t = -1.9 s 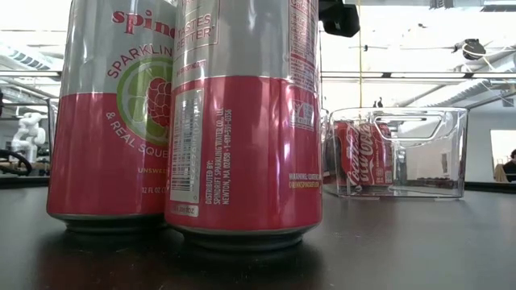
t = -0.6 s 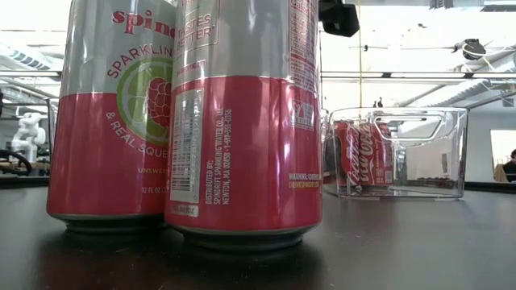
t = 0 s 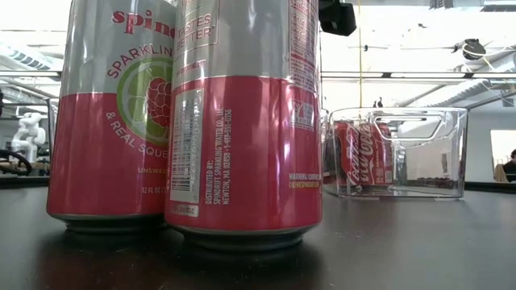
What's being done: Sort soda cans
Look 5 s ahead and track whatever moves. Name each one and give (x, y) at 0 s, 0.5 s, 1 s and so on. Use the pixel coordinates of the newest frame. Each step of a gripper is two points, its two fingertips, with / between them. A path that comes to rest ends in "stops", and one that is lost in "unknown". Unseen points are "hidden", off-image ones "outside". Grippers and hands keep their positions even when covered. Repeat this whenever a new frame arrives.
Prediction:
robot's left gripper: (274, 28)/outside (275, 26)/outside (275, 26)/outside (275, 26)/outside (276, 24)/outside (274, 26)/outside (269, 24)/outside (235, 10)/outside (193, 34)/(208, 16) (170, 68)/(190, 54) (169, 83)/(191, 75)
robot's right gripper: outside/(282, 27) outside/(282, 26) outside/(282, 27) outside/(282, 27) outside/(282, 24) outside/(281, 24) outside/(303, 5) outside/(339, 4) outside/(378, 5) outside/(405, 8) outside/(407, 10)

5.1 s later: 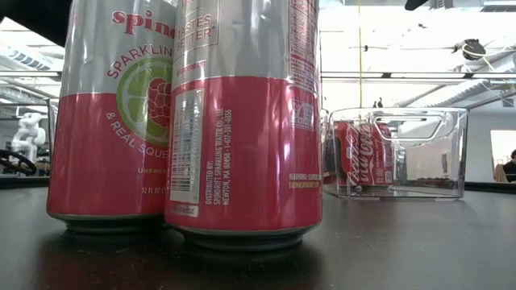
robot's left gripper: (169, 87)/(191, 81) (172, 96)/(196, 93) (175, 102)/(198, 99) (177, 107)/(200, 103) (179, 108)/(201, 106) (176, 103)/(198, 103) (158, 105)/(175, 103) (183, 95)/(187, 85) (190, 105)/(191, 96) (189, 109)/(191, 102) (188, 109)/(192, 102)
robot's right gripper: outside/(407, 10) outside/(407, 10) outside/(405, 7) outside/(406, 7) outside/(406, 6) outside/(406, 7) outside/(405, 6) outside/(398, 2) outside outside outside

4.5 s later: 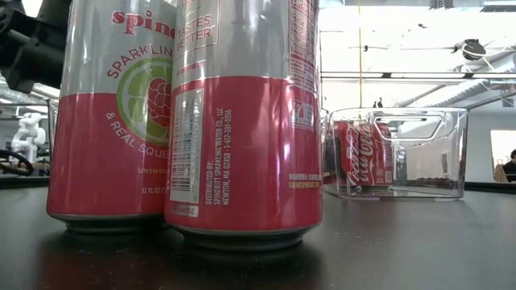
robot's left gripper: (189, 109)/(191, 102) (188, 109)/(192, 102) (188, 109)/(192, 102) (185, 113)/(191, 109) (184, 114)/(190, 110) (184, 115)/(190, 112) (183, 118)/(188, 116) (180, 125)/(185, 123) (179, 127)/(184, 125) (181, 123)/(187, 121) (178, 119)/(185, 117)

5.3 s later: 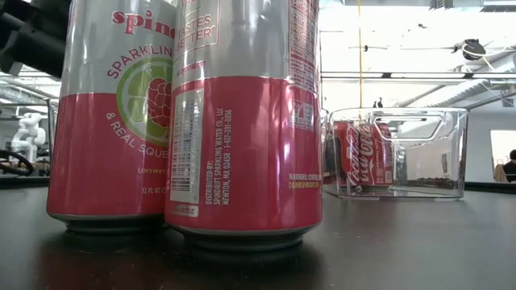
robot's left gripper: (175, 103)/(181, 99) (171, 73)/(178, 62) (168, 12)/outside outside (98, 6)/outside (90, 12)/outside (95, 1)/outside outside outside outside outside

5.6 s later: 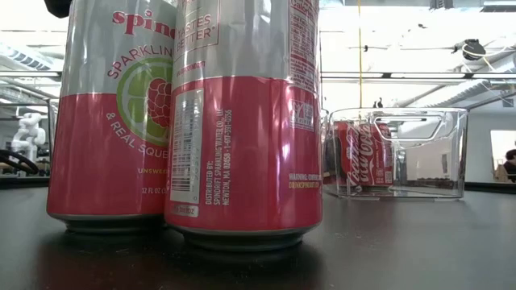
red Coca-Cola can: hidden hidden hidden hidden hidden hidden hidden hidden (403, 35) (384, 96) (389, 131)
robot's left gripper: outside outside outside outside outside outside (126, 9)/outside (134, 29)/outside (125, 28)/(114, 1) (114, 28)/(100, 2) (111, 33)/(96, 9)
robot's right gripper: outside outside outside outside outside outside outside outside (398, 8)/(413, 31) (373, 83)/(392, 88) (381, 123)/(399, 125)

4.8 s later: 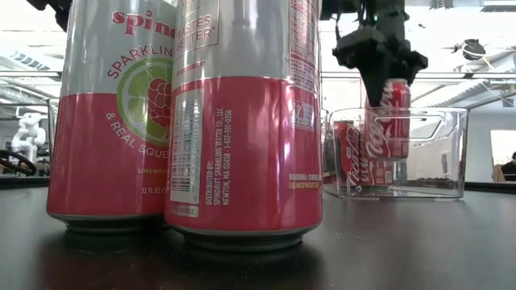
red Coca-Cola can: (387, 120) (393, 148) (390, 153) stops
robot's left gripper: (111, 33)/(96, 9) (111, 33)/(97, 8) (111, 33)/(97, 8) (111, 33)/(97, 8) (113, 30)/(99, 3) (112, 31)/(99, 4) (114, 27)/outside stops
robot's right gripper: (376, 105)/(395, 110) (381, 136)/(399, 137) (377, 136)/(398, 138) (351, 81)/(373, 92) (397, 12)/(421, 34) outside outside outside stops

